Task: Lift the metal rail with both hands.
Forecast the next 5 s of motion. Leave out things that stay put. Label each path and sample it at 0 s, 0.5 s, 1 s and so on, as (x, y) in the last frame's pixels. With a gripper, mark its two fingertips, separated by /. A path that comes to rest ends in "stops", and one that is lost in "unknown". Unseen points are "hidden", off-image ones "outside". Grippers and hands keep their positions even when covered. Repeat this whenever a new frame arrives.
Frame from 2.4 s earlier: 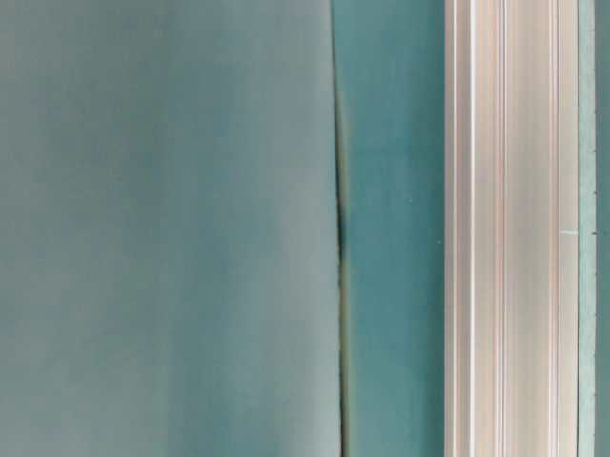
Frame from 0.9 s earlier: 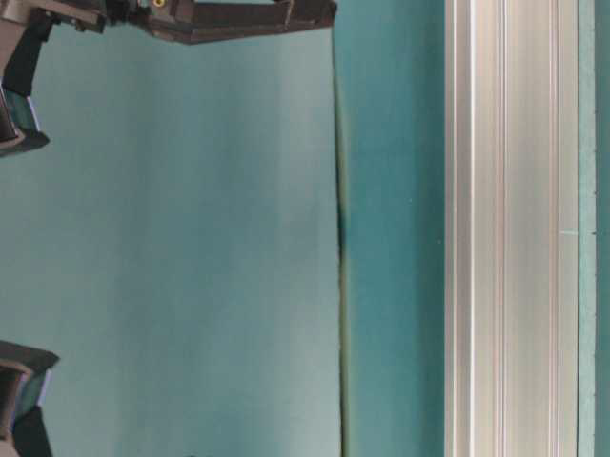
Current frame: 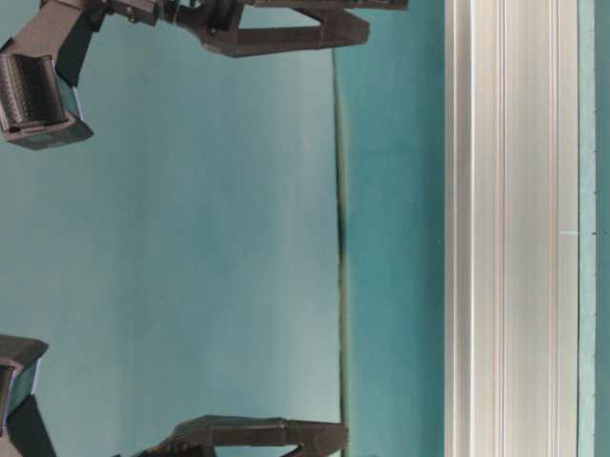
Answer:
silver metal rail: (511, 230) (511, 230) (511, 230) (511, 230) (511, 230) (512, 230) (513, 230) (461, 225) (346, 228) (199, 236) hidden
left gripper: (347, 436)/(383, 455) (396, 423)/(443, 453) (471, 422)/(531, 454) (485, 421)/(548, 450) (499, 421)/(566, 446) (499, 421)/(566, 446) (499, 421)/(566, 446) (446, 420)/(505, 440) (337, 430)/(386, 448) (198, 452)/(233, 455) outside
right gripper: (369, 32)/(408, 1) (400, 30)/(449, 0) (463, 38)/(516, 5) (481, 39)/(540, 9) (498, 39)/(563, 13) (500, 38)/(565, 12) (501, 37)/(566, 11) (450, 28)/(510, 3) (341, 26)/(390, 2) (198, 35)/(234, 8) outside

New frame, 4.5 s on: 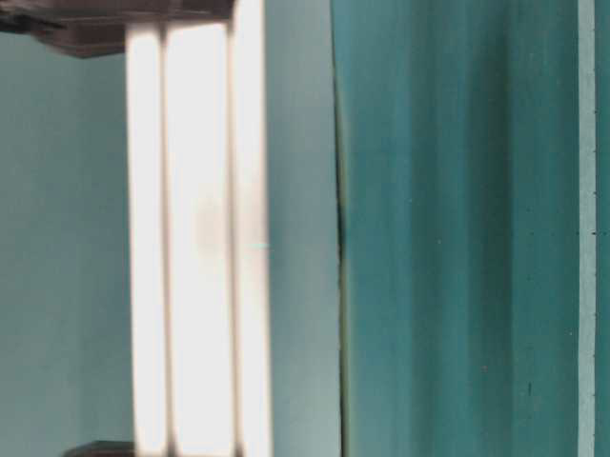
silver metal rail: (199, 236) hidden hidden hidden hidden hidden hidden hidden (417, 224) (462, 231) (500, 234)
left gripper: (198, 452)/(233, 455) outside outside outside outside outside outside outside (413, 412)/(466, 429) (452, 421)/(510, 440) (486, 428)/(549, 448)
right gripper: (198, 35)/(234, 8) outside outside outside outside outside outside outside (402, 30)/(454, 7) (448, 38)/(506, 16) (487, 44)/(548, 22)

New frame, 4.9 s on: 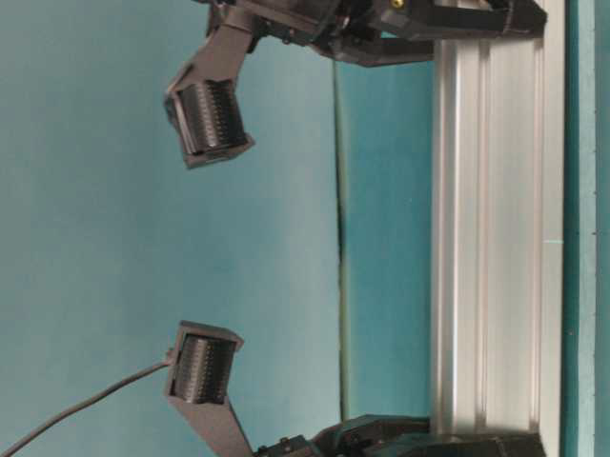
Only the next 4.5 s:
silver metal rail: (498, 235) (509, 231) stops
left gripper: (483, 427)/(545, 448) (496, 428)/(561, 447) (495, 423)/(560, 443) (494, 419)/(559, 440) (488, 417)/(559, 440) (467, 414)/(559, 445) (325, 407)/(355, 438) outside outside outside
right gripper: (485, 45)/(546, 23) (492, 41)/(555, 17) (493, 39)/(556, 14) (494, 37)/(558, 12) (491, 35)/(562, 10) (478, 26)/(575, 1) (321, 76)/(347, 64) (169, 42)/(178, 40) outside outside

